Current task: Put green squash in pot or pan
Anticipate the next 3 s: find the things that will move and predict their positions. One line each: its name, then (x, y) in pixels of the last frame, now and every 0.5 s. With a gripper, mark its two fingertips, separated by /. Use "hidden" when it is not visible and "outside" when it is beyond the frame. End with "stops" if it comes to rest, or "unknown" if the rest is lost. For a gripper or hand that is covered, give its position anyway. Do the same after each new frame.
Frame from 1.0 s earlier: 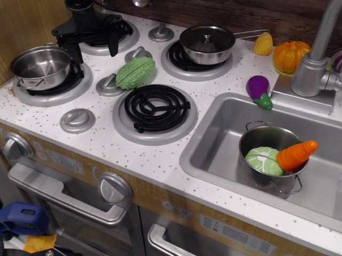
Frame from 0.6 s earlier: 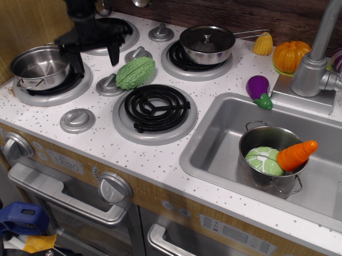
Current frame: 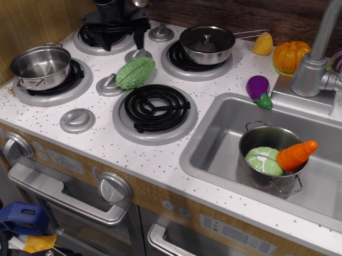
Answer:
bumpy green squash: (135, 73) (136, 73) (136, 73) (135, 70) (123, 60) (89, 28) (62, 32)
black robot gripper: (107, 51)/(140, 49) (116, 59)/(147, 59) (119, 70)/(149, 70) (122, 77)/(151, 77) (109, 66)/(139, 68) (71, 32)/(103, 41) (43, 39)/(77, 46)

